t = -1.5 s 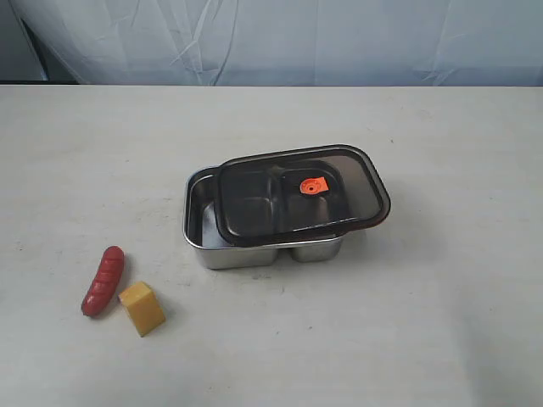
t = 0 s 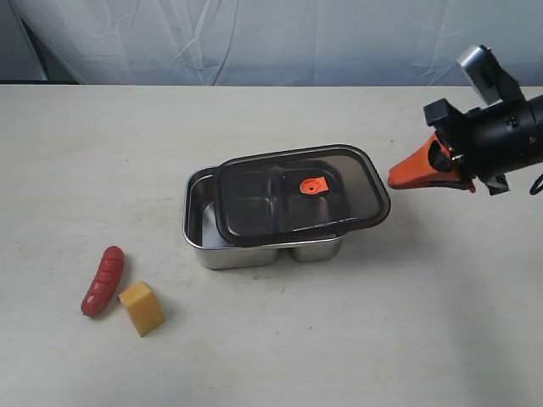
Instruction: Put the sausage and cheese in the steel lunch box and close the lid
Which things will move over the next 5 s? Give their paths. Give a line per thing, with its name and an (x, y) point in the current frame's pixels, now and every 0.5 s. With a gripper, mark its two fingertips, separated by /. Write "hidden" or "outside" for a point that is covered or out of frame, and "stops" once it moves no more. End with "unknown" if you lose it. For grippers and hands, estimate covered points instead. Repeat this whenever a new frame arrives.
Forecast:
translucent lid with orange valve: (301, 194) (301, 194) (301, 194) (321, 150) (342, 105) (363, 106) (387, 177) (412, 248) (426, 291) stops
robot's right gripper: (388, 183)/(388, 183) (412, 208)/(418, 212) (371, 189)/(405, 217) (350, 186)/(359, 197) (353, 88)/(359, 98) (505, 51)/(519, 45) (465, 231)/(471, 215) (388, 330)/(414, 294) (267, 332)/(299, 307) (107, 340)/(148, 305) (113, 324)/(149, 292)

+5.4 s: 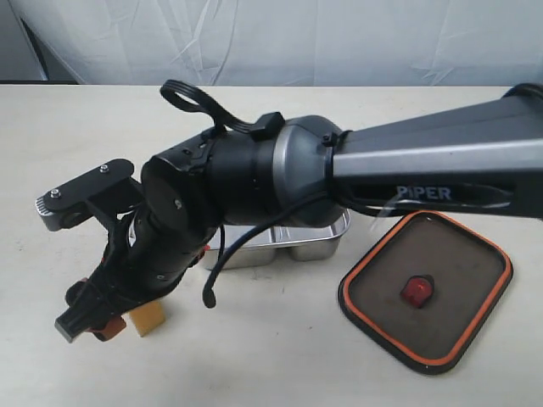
yellow cheese block: (142, 309) (142, 309) (143, 312) (210, 253) (287, 185) (294, 208) (298, 218) (306, 221) (309, 222) hidden hidden
robot's right gripper: (92, 323)/(152, 273) (93, 324)/(151, 275) (118, 329)/(150, 300) (123, 331)/(153, 303) (259, 193)/(288, 174) (304, 207)/(329, 193) (280, 215)/(308, 207) (239, 175)/(289, 167) (67, 276)/(127, 248) (82, 283)/(134, 256) (94, 285)/(116, 272)

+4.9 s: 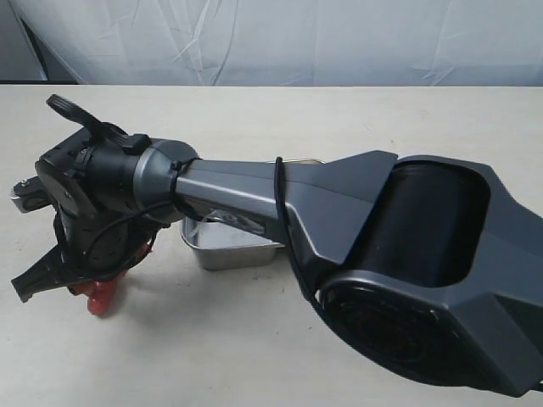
translucent lid with orange valve: hidden hidden (426, 291) (426, 291) (426, 291) (426, 291) (426, 291) (426, 291) (420, 292) (434, 291) (456, 270)
red sausage: (107, 280) (119, 272) (125, 227) (199, 207) (258, 197) (252, 220) (227, 221) (212, 221) stops
robot's right gripper: (87, 288)/(122, 268) (93, 295)/(133, 271) (103, 254)/(130, 235) (196, 173)/(219, 159) (244, 221)/(268, 202) (216, 191)/(267, 160) (361, 237)/(419, 198) (328, 312)/(382, 287) (321, 325)/(361, 308) (344, 317)/(356, 312) (348, 269)/(362, 265)

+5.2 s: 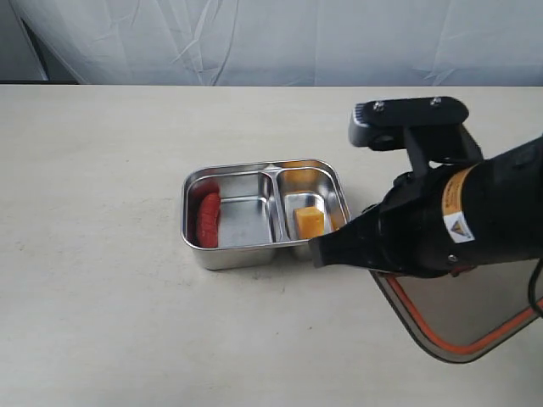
translucent lid with orange valve: (462, 257) (389, 225) (265, 224) (146, 212) (65, 211) (68, 171) (25, 86) (18, 115) (10, 152) (17, 187) (19, 205)
robot's left gripper: outside outside outside (19, 248)/(12, 242) (21, 246)/(26, 264) (12, 241)/(16, 247) outside outside outside outside outside
robot's right gripper: (357, 248)/(372, 245) (291, 204)/(306, 200) (144, 201)/(164, 197) (8, 181)/(35, 176) outside outside outside/(22, 217) (129, 177)/(212, 143) (230, 122)/(285, 133) (138, 92)/(170, 146) (130, 123)/(167, 170)

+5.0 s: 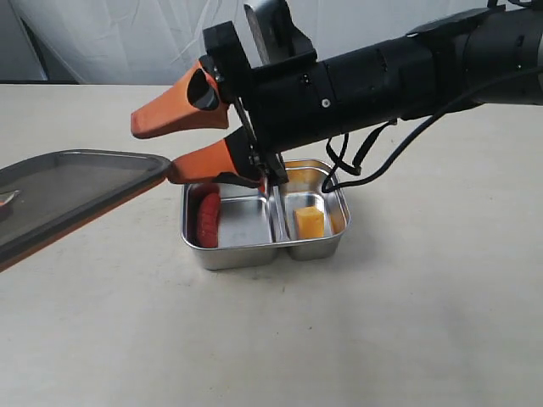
translucent lid with orange valve: (19, 205) (20, 214) (27, 214) (80, 212) (132, 209) (240, 147) (186, 117) (108, 115) (53, 95) (34, 87) (36, 109)
robot's left gripper: outside outside outside outside outside outside outside outside/(22, 236) outside/(37, 241) outside/(2, 186) outside
robot's right gripper: (130, 123)/(167, 170) (134, 131)/(173, 173) (105, 146)/(128, 169) (110, 133)/(127, 146) (172, 125)/(183, 131) (279, 90)/(288, 98) (238, 58)/(247, 70) (173, 40)/(186, 54) outside/(150, 16) (107, 4)/(122, 21) (101, 25)/(123, 39)

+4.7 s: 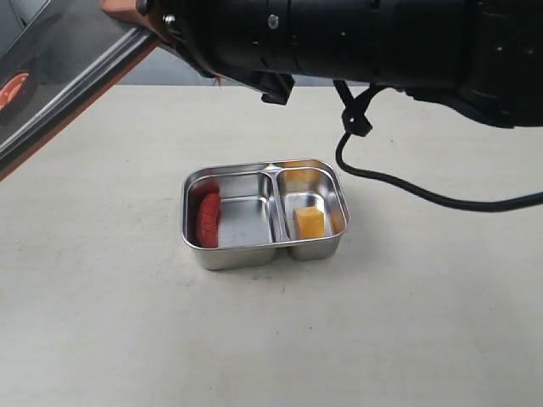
translucent lid with orange valve: (30, 86) (40, 125) (51, 164) (60, 194) (62, 191) (60, 196) (59, 202) (100, 176) (195, 155) (243, 179) (263, 188)
robot's left gripper: outside/(0, 188) outside outside outside outside outside outside/(2, 284) outside outside stops
robot's right gripper: (103, 12)/(121, 27) (56, 39)/(139, 71) (165, 159)/(241, 166) (242, 121)/(289, 164) (176, 130)/(211, 186) (184, 142)/(193, 157) (181, 139)/(189, 151) (186, 108)/(193, 119) (253, 86)/(258, 98) (306, 123)/(312, 133) (317, 147)/(322, 156)

